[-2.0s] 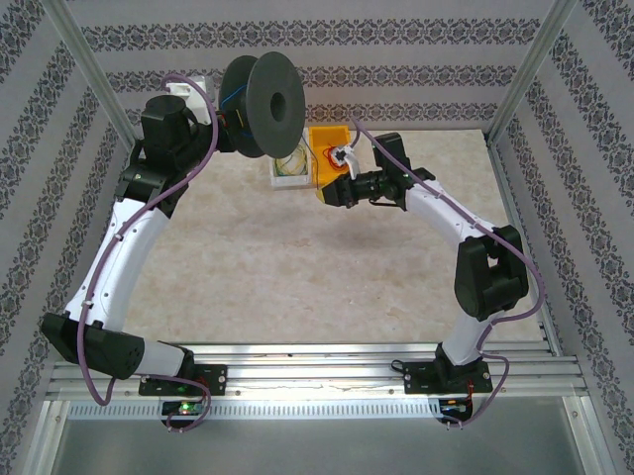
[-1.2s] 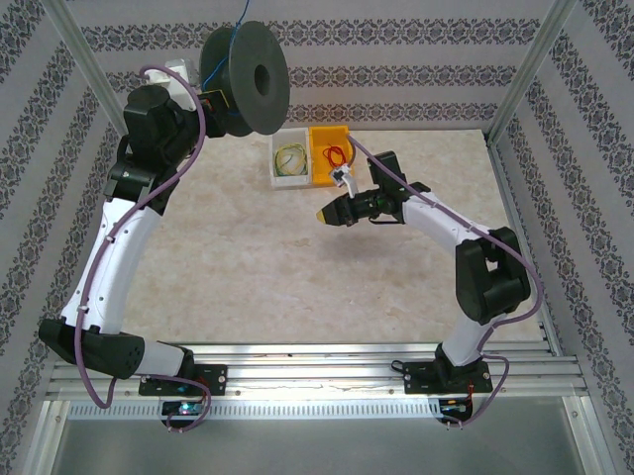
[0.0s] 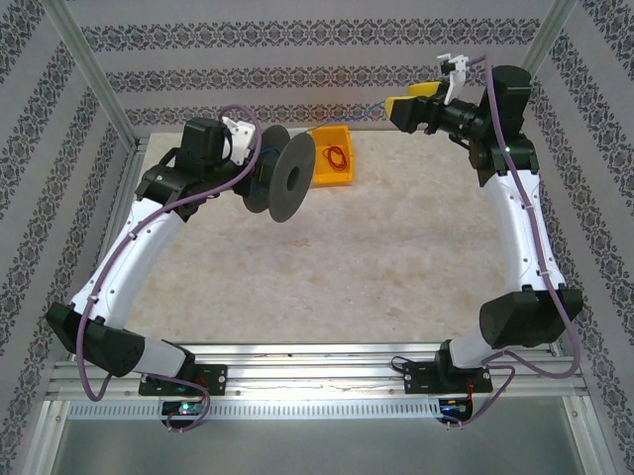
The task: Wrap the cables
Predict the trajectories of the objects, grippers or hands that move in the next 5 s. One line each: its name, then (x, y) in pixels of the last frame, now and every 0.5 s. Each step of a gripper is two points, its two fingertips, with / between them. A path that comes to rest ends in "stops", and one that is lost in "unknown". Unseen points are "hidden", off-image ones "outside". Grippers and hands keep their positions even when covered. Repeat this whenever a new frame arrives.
dark grey spool: (279, 173) (282, 178) (284, 175) (288, 180) (299, 178) (291, 110) (266, 76) (291, 105) (308, 155) (319, 176) (324, 171)
thin blue cable: (310, 138) (312, 142) (314, 140) (326, 142) (327, 159) (310, 128) (271, 104) (282, 123) (307, 146) (318, 161) (319, 158)
robot's left gripper: (255, 168)/(257, 168) (258, 172)/(260, 173) (259, 169)/(262, 170) (264, 172)/(266, 173) (269, 172)/(270, 173) (254, 116)/(254, 116) (235, 92)/(237, 92) (265, 109)/(267, 109) (288, 151)/(290, 151) (295, 176)/(296, 177) (289, 165)/(290, 167)
robot's right gripper: (387, 102)/(407, 91) (387, 102)/(410, 96) (392, 106)/(409, 102) (409, 99)/(410, 99) (421, 126)/(421, 126) (395, 161)/(396, 161) (336, 177)/(337, 177) (284, 179)/(285, 178) (319, 126)/(320, 125) (376, 130)/(376, 130) (368, 142)/(369, 141)

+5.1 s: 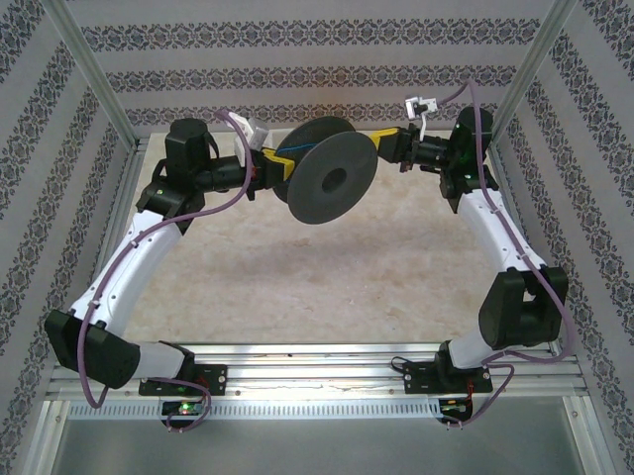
dark grey spool: (325, 169) (318, 167) (312, 164) (305, 161) (307, 163) (308, 164) (309, 165) (307, 161) (310, 165) (319, 175) (319, 177)
thin blue cable: (319, 156) (313, 152) (308, 148) (302, 144) (299, 149) (295, 154) (292, 158) (289, 155) (293, 158) (302, 168) (303, 171)
robot's left gripper: (291, 161)/(292, 163) (290, 149)/(291, 151) (283, 140)/(284, 142) (278, 133)/(279, 135) (281, 134)/(282, 136) (281, 136)/(281, 138) (280, 136)/(281, 138) (278, 132)/(279, 134) (284, 137)/(285, 138) (296, 145)/(297, 146) (296, 141)/(298, 143)
robot's right gripper: (369, 140)/(369, 139) (364, 141)/(364, 141) (345, 157)/(345, 157) (334, 169)/(334, 169) (351, 158)/(351, 154) (355, 160)/(356, 157) (354, 167)/(354, 167) (368, 167)/(373, 165) (373, 175)/(380, 163) (351, 171)/(356, 160) (353, 174)/(353, 174)

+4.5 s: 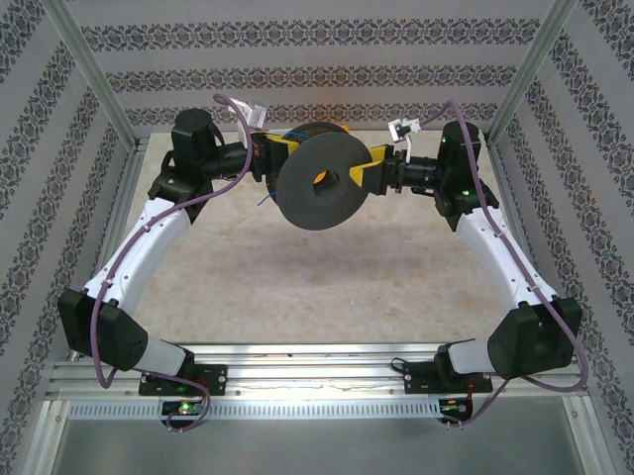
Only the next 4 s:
dark grey spool: (319, 175) (319, 177) (323, 184) (327, 200) (325, 218) (323, 235) (322, 242) stops
thin blue cable: (302, 168) (303, 171) (309, 179) (316, 197) (315, 214) (313, 232) (313, 238) stops
robot's left gripper: (296, 145)/(297, 146) (296, 142)/(298, 143) (234, 126)/(268, 135) (202, 144)/(241, 151) (198, 181)/(236, 183) (203, 191)/(239, 193) (193, 188)/(231, 190) (181, 226)/(216, 224) (178, 226)/(212, 223)
robot's right gripper: (351, 171)/(356, 160) (353, 174)/(353, 174) (353, 181)/(353, 181) (349, 203)/(349, 203) (338, 226)/(338, 227) (342, 234)/(348, 238) (380, 199)/(403, 199) (406, 224)/(439, 224) (409, 215)/(442, 215)

